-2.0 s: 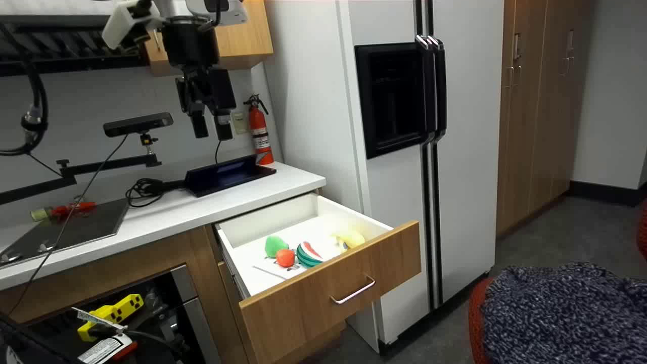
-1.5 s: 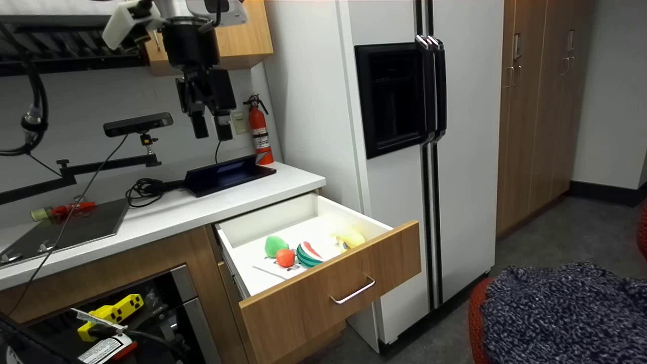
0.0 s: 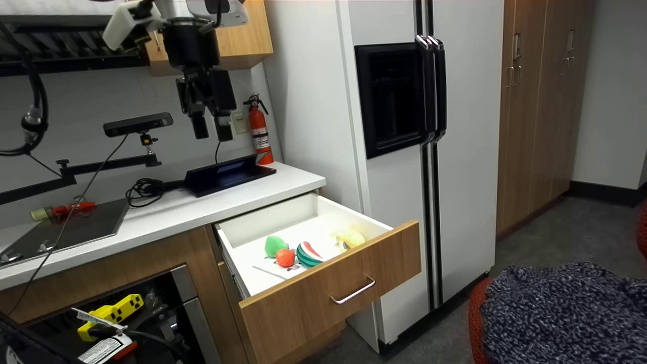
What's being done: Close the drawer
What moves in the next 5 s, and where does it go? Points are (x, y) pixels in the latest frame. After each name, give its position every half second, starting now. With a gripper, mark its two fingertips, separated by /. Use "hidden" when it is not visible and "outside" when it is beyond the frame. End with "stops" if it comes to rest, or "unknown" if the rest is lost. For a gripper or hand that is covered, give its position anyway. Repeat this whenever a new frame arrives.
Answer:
gripper: (226, 139)/(204, 138) (227, 140)/(206, 140) (231, 142)/(209, 141) (282, 164)/(259, 161) (305, 192)/(281, 184) (307, 196)/(282, 188) (341, 228)/(313, 216) (381, 256)/(349, 242) (403, 276)/(370, 260) (392, 282)/(380, 274) (372, 270)/(372, 270)

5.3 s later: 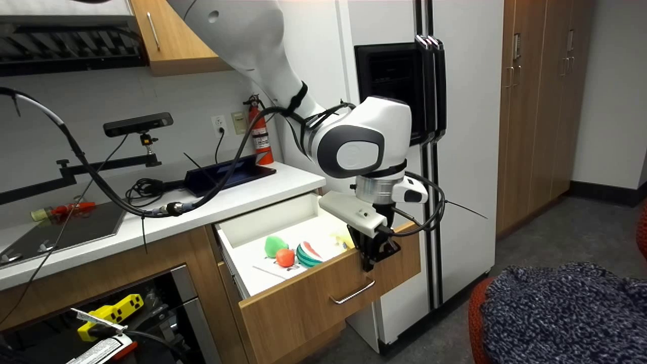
wooden drawer with metal handle: (318, 271) (310, 264) (302, 258) (294, 251) (288, 244) (283, 239) (279, 236) (277, 233) (274, 231) (271, 228) (269, 225)
gripper: (368, 271)/(367, 271) (356, 265)/(356, 265) (331, 256)/(331, 256) (308, 245)/(308, 245) (293, 236)/(293, 235) (285, 232)/(285, 232) (282, 227)/(282, 227) (285, 222)/(285, 222) (284, 219)/(284, 219) (280, 217)/(280, 217) (276, 214)/(276, 214)

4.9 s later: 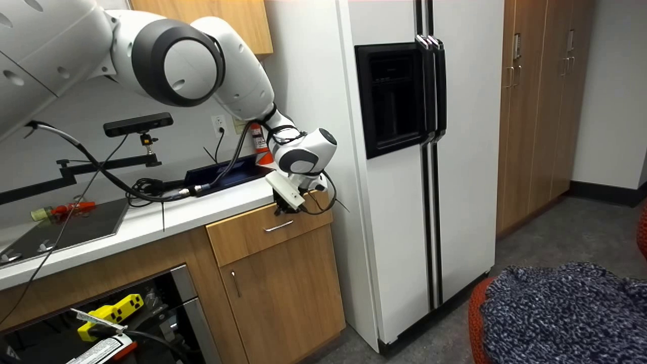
gripper: (277, 215)/(277, 215) (276, 214)/(276, 214) (282, 212)/(282, 212) (271, 203)/(271, 203) (260, 189)/(259, 189) (262, 172)/(252, 173) (264, 145)/(235, 151) (259, 128)/(226, 136) stops

